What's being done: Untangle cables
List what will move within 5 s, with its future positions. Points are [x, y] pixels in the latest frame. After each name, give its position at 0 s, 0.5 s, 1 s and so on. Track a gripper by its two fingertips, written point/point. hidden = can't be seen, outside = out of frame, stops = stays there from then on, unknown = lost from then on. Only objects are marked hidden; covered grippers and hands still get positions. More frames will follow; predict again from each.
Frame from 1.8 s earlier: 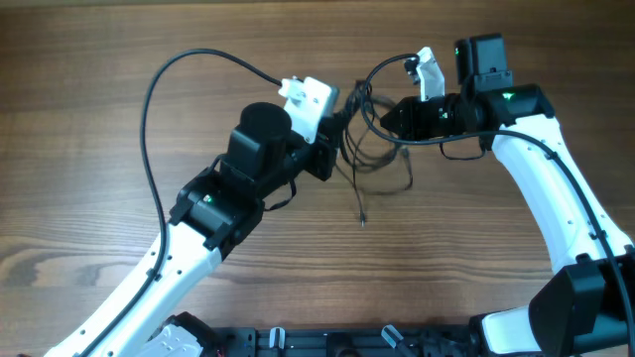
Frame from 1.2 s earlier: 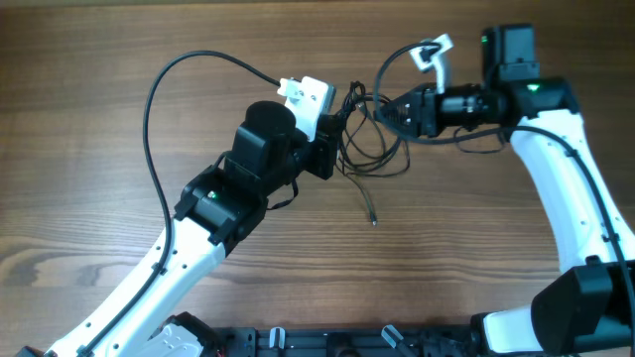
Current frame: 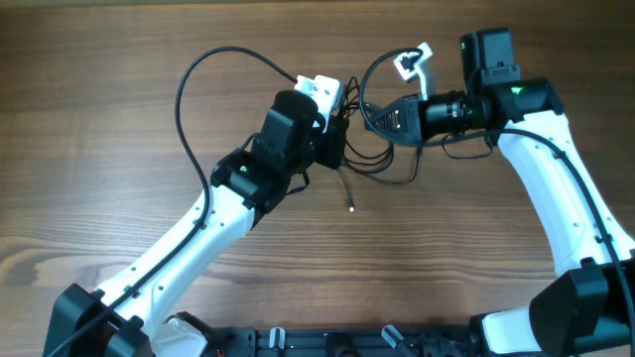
tangled black cables: [368, 146] [364, 152] [364, 157] [368, 159] [357, 161] [365, 167] [365, 170] [362, 174] [354, 174] [346, 163] [339, 151]
robot's left gripper: [341, 121]/[342, 121] [342, 124]/[343, 125] [346, 131]/[346, 132] [360, 120]/[361, 120] [338, 127]/[339, 128] [355, 136]/[355, 137] [313, 107]/[314, 107] [361, 141]/[361, 142] [336, 101]/[336, 101] [328, 94]/[328, 94] [308, 113]/[349, 105]
robot's right gripper: [367, 124]/[367, 124] [382, 117]/[408, 123] [370, 106]/[384, 105] [378, 123]/[378, 123] [385, 111]/[407, 106] [372, 113]/[386, 113] [397, 130]/[406, 131] [375, 121]/[376, 102] [356, 120]/[360, 112] [350, 111]/[350, 110] [362, 86]/[363, 85]

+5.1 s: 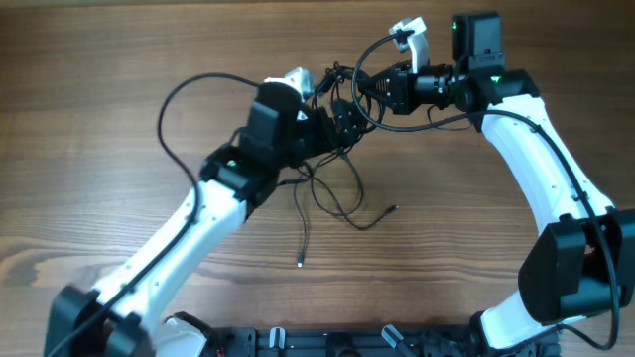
tangled black cables: [337, 149] [337, 137] [337, 139] [336, 139] [324, 131] [322, 135] [323, 142] [323, 150] [321, 159] stops
robot's left gripper: [325, 125]/[362, 112] [338, 113]/[338, 113] [343, 116]/[343, 116] [340, 114]/[340, 114] [314, 102]/[315, 102] [332, 116]/[333, 116] [336, 117]/[336, 117] [295, 140]/[295, 140] [321, 126]/[321, 126] [319, 118]/[319, 118] [314, 115]/[314, 115]
robot's right gripper: [360, 87]/[361, 86] [397, 79]/[403, 71] [364, 73]/[371, 67] [367, 102]/[377, 97] [384, 88]/[400, 82] [362, 104]/[368, 83] [347, 111]/[353, 101] [448, 63]/[448, 63] [382, 96]/[396, 84] [366, 126]/[383, 118] [351, 119]/[370, 124]

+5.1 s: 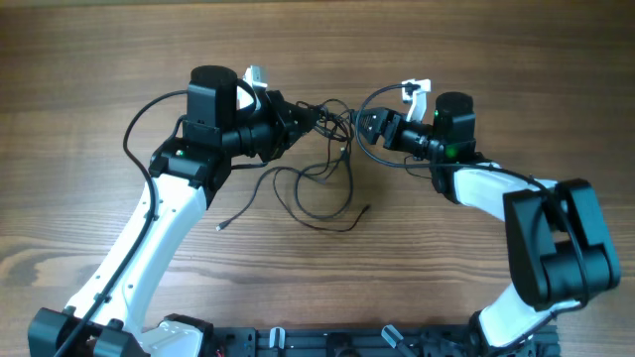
tangled black cables: [317, 161] [320, 163] [381, 135] [419, 119] [387, 136] [355, 154] [357, 155] [356, 159] [319, 169] [312, 123] [299, 116]
robot's left gripper: [315, 116]/[316, 116] [340, 122]/[340, 122] [324, 153]/[324, 153] [267, 128]/[291, 121] [237, 133]/[275, 109] [250, 139]/[283, 114] [308, 159]/[345, 137] [294, 170]/[332, 165] [288, 148]/[288, 148] [300, 52]/[300, 52] [265, 49]/[265, 49]
robot's right gripper: [351, 116]/[370, 120] [350, 107]/[368, 113] [475, 41]/[516, 59] [479, 55]/[516, 65] [387, 107]/[412, 105] [362, 75]/[406, 78] [404, 76]/[449, 89] [404, 78]/[449, 91] [399, 102]/[437, 116] [372, 129]/[385, 143] [407, 154]/[438, 165]

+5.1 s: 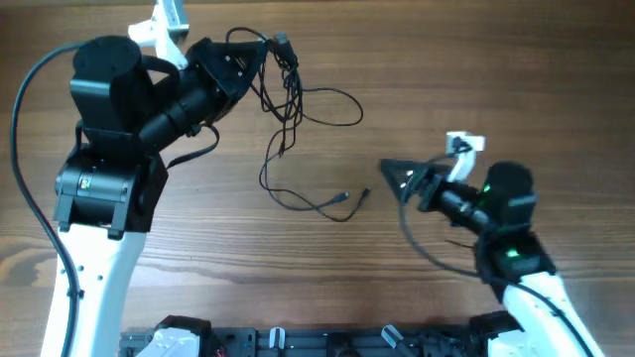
tangled black cables: [296, 117] [354, 113] [412, 109] [390, 112] [392, 114] [374, 132] [356, 151] [345, 169] [360, 189] [366, 192] [370, 192]
robot's left gripper: [262, 48]/[262, 48] [271, 59]/[271, 59] [225, 89]/[225, 89] [334, 79]/[372, 65] [402, 100]/[402, 100] [349, 46]/[349, 46] [367, 73]/[367, 73] [332, 124]/[332, 124] [305, 222]/[328, 221] [367, 68]/[411, 40] [325, 210]/[350, 171]
robot's right gripper: [382, 162]/[406, 165] [337, 72]/[370, 85] [528, 53]/[549, 71] [480, 67]/[509, 85] [481, 100]/[512, 123] [413, 110]/[437, 130] [320, 123]/[326, 141] [402, 84]/[403, 86] [410, 132]/[433, 154] [466, 136]/[487, 169] [469, 141]/[491, 174]

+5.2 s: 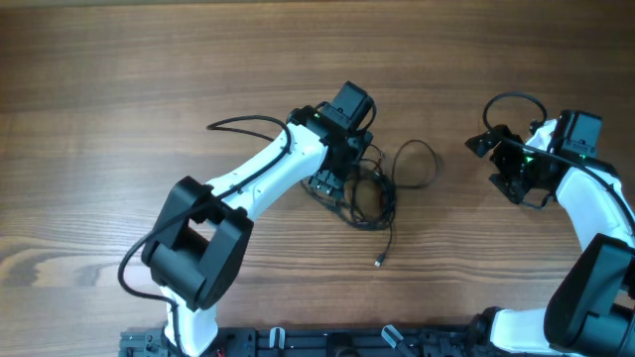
tangled black cables: [371, 192] [370, 192] [370, 192] [362, 181] [351, 166] [329, 150] [265, 129] [257, 128] [268, 128] [295, 117] [296, 118]
robot's left gripper: [339, 187]/[360, 149] [328, 115]/[351, 68] [363, 173]/[382, 144] [368, 187]/[387, 167] [372, 181]/[372, 180] [304, 101]/[304, 101] [195, 84]/[195, 84] [204, 85]/[204, 85] [229, 94]/[229, 94] [249, 104]/[249, 104] [272, 79]/[272, 79]
robot's right gripper: [468, 143]/[491, 176] [468, 144]/[490, 178] [467, 147]/[489, 180] [466, 148]/[489, 182] [465, 150]/[488, 184] [419, 131]/[438, 136] [369, 133]/[372, 129] [289, 144]/[323, 134] [289, 113]/[294, 112] [423, 69]/[423, 69] [350, 138]/[375, 141]

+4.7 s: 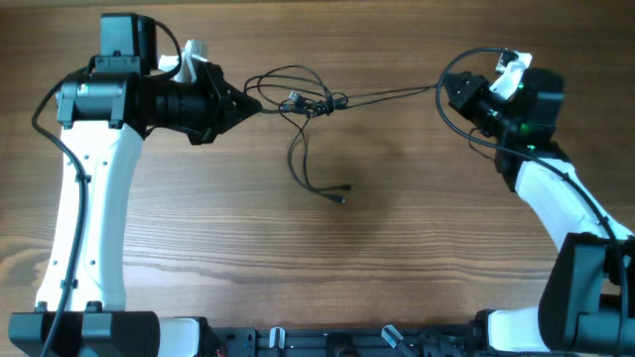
tangled black cables: [311, 110] [286, 124] [299, 128] [293, 130] [282, 131] [290, 135] [294, 142] [299, 144] [304, 145] [312, 152] [337, 152]
robot's left gripper: [258, 105]/[258, 105] [246, 77]/[246, 77] [280, 88]/[281, 88] [291, 95]/[291, 95] [197, 75]/[197, 74] [228, 96]/[228, 95] [241, 122]/[241, 121] [265, 132]/[265, 132] [243, 132]/[243, 132] [279, 147]/[287, 130] [262, 183]/[297, 145]
robot's right gripper: [444, 77]/[444, 78] [415, 148]/[452, 165] [333, 133]/[350, 109] [329, 126]/[330, 126] [389, 128]/[389, 128] [349, 136]/[371, 128] [285, 164]/[301, 163] [279, 130]/[279, 129] [316, 162]/[325, 144] [291, 154]/[292, 154] [379, 140]/[379, 140]

